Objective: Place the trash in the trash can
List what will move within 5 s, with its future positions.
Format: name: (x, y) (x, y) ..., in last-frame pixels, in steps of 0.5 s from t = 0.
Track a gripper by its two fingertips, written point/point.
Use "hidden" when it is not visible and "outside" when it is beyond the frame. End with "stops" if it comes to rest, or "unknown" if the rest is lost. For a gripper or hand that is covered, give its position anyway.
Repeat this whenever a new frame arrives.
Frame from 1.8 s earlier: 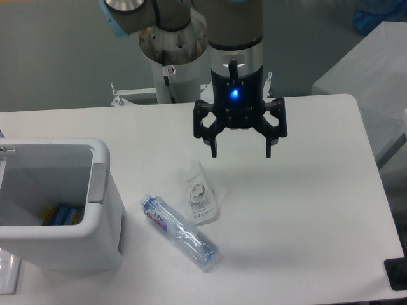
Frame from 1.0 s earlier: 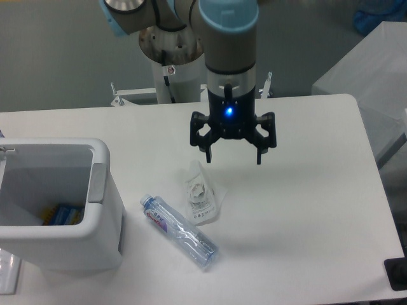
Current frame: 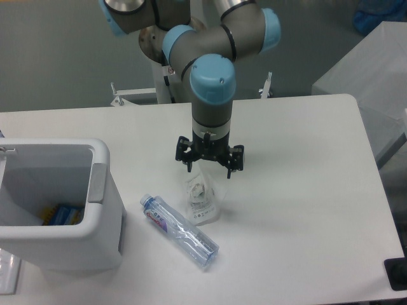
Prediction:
white plastic wrapper: (203, 195) (203, 195) (203, 195) (202, 198) (198, 202) (199, 196) (201, 192) (194, 176) (151, 179) (98, 189) (45, 200)
gripper: (227, 176)/(192, 170) (224, 181)/(191, 175) (223, 186)/(191, 180) (220, 188)/(195, 182) (208, 186)/(207, 186) (209, 183)/(209, 183) (212, 175)/(212, 175) (207, 164)/(207, 164) (123, 144)/(123, 144) (49, 164)/(49, 164) (62, 177)/(22, 162)

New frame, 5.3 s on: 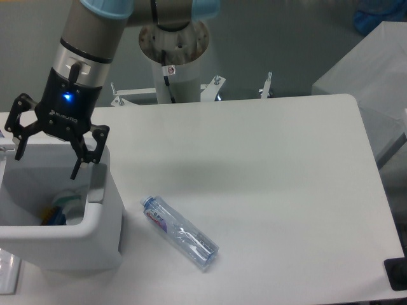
clear plastic bottle: (181, 232) (181, 232) (181, 232) (181, 232) (181, 232) (181, 232) (181, 232) (181, 230) (184, 225) (184, 225) (198, 219)
gripper: (72, 175)/(22, 158) (165, 182)/(117, 179) (210, 198)/(176, 212) (222, 220)/(192, 238) (231, 234)/(203, 253) (227, 245)/(199, 264) (224, 246)/(195, 264) (222, 247)/(196, 263) (216, 249)/(196, 262) (215, 249)/(197, 261) (233, 252)/(209, 264)

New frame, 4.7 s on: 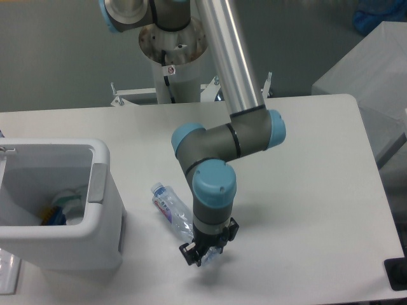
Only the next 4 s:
clear plastic bottle: (186, 224) (205, 217) (188, 191) (125, 168) (72, 177) (47, 197) (67, 207) (65, 217) (65, 217)
gripper: (217, 250)/(198, 262) (254, 250)/(229, 263) (249, 207)/(213, 215) (164, 183)/(117, 182) (69, 211)/(21, 205) (62, 227)/(12, 222) (69, 221)/(17, 215) (129, 220)/(70, 214) (232, 196)/(183, 190)

